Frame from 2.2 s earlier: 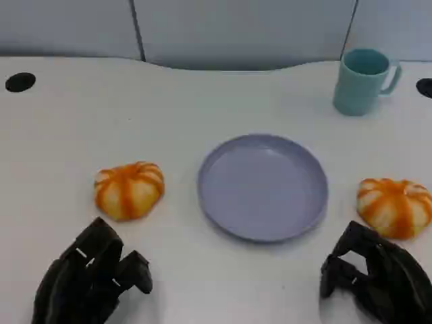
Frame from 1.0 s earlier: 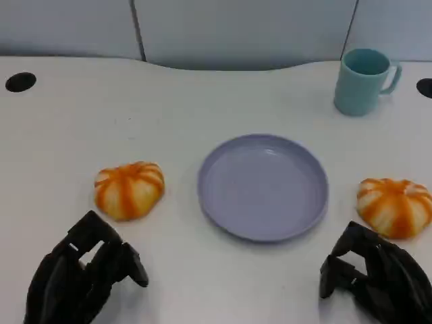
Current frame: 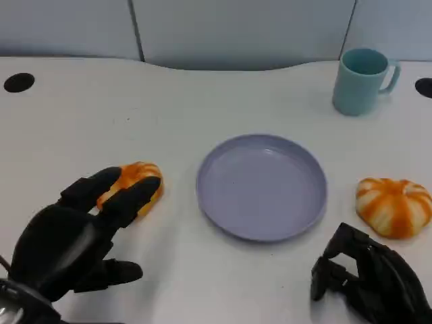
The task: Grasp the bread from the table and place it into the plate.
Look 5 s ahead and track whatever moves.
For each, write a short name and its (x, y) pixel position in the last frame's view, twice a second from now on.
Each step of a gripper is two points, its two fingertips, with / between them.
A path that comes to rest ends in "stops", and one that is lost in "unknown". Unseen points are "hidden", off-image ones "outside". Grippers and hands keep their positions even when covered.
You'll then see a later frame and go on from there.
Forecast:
orange striped bread bun: (129, 191) (129, 191) (129, 191) (131, 190) (134, 188) (134, 188) (134, 187) (134, 186) (135, 185) (134, 186) (132, 189)
left gripper: (141, 272)/(159, 180) (132, 247)/(151, 164) (124, 224)/(146, 151) (126, 216)/(149, 155) (128, 211)/(149, 160) (128, 211)/(150, 159) (128, 210)/(148, 161) (128, 209)/(142, 165) (129, 206)/(142, 164) (133, 210)/(140, 169) (137, 216)/(137, 174)
right gripper: (315, 299)/(323, 259) (314, 299)/(322, 260) (314, 300)/(322, 260) (315, 301)/(323, 261) (316, 300)/(324, 261) (316, 300)/(324, 261) (316, 300)/(324, 260) (318, 300)/(326, 260) (319, 304)/(327, 263) stops

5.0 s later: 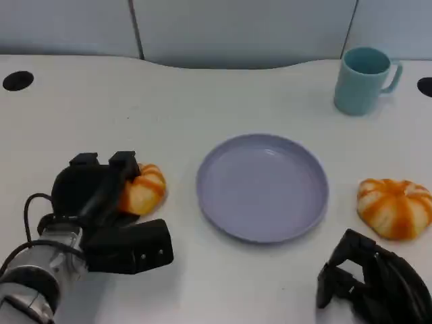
orange striped bread bun: (132, 189) (162, 153) (253, 126) (253, 147) (247, 170) (242, 184) (236, 190) stops
left gripper: (137, 216)/(137, 174) (167, 180)/(164, 137) (244, 157)/(261, 108) (244, 175)/(265, 131) (233, 193)/(261, 154) (229, 199)/(268, 153) (229, 194)/(268, 127) (219, 192)/(245, 133) (182, 199)/(203, 182) (156, 246)/(148, 220) (151, 283)/(132, 242)

